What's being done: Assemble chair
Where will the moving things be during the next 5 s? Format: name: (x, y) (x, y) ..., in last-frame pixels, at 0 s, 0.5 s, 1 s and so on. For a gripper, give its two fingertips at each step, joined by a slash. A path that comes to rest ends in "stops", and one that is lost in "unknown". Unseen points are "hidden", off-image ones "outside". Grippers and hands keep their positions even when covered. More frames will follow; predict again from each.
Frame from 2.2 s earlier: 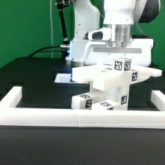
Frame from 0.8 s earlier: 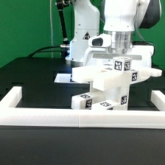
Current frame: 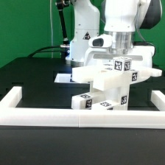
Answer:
white cube nut with markers: hidden hidden hidden (114, 61) (107, 60) (102, 53) (99, 52) (97, 52) (99, 51) (99, 52) (99, 54)
gripper: (110, 86)/(122, 87) (110, 86)/(123, 87) (109, 84)/(122, 85) (108, 63)/(121, 63) (103, 64)/(117, 64) (96, 54)/(110, 53) (93, 56)/(107, 54) (89, 54)/(104, 52) (91, 53)/(106, 52) (92, 52)/(106, 51) (91, 56)/(105, 55)

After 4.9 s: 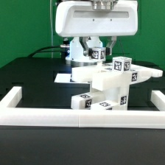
white cube nut with markers: (98, 54) (100, 55) (100, 57) (99, 58) (99, 58) (98, 58) (98, 58) (98, 58) (98, 58) (99, 58) (100, 58)
gripper: (90, 56)/(105, 55) (93, 57)/(107, 56) (93, 58)/(107, 57) (91, 59)/(105, 58) (90, 59)/(105, 58) (90, 59)/(105, 58) (90, 59)/(106, 59) (90, 58)/(105, 60) (93, 59)/(104, 60) (97, 58)/(103, 60) (94, 58)/(109, 60)

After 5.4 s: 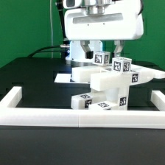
gripper: (92, 59)/(114, 59) (90, 59)/(116, 59) (89, 60)/(116, 58) (90, 60)/(112, 57) (90, 60)/(107, 58) (94, 59)/(103, 58) (92, 59)/(104, 59) (93, 59)/(104, 60) (93, 62)/(106, 64) (86, 62)/(109, 63) (84, 61)/(111, 61)

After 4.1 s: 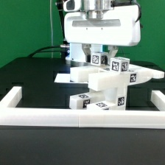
gripper: (93, 62)/(106, 64) (85, 62)/(110, 63) (84, 62)/(111, 61) (86, 61)/(109, 60) (93, 61)/(103, 60) (93, 61)/(104, 60) (93, 61)/(105, 61) (95, 61)/(105, 61) (92, 61)/(109, 62) (86, 61)/(113, 60) (87, 61)/(112, 60)

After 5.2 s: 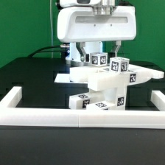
gripper: (87, 61)/(110, 59) (94, 61)/(103, 60) (93, 61)/(104, 60) (94, 61)/(104, 61) (96, 61)/(104, 61) (94, 60)/(108, 61) (89, 61)/(115, 61) (88, 62)/(115, 60) (90, 62)/(109, 60) (94, 61)/(104, 61) (92, 61)/(104, 61)

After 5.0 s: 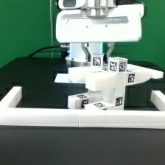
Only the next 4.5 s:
gripper: (92, 61)/(104, 61) (94, 61)/(104, 62) (97, 61)/(104, 62) (90, 61)/(111, 62) (87, 62)/(114, 62) (88, 62)/(113, 61) (93, 62)/(107, 61) (95, 62)/(105, 62) (94, 62)/(105, 62) (95, 62)/(104, 62)

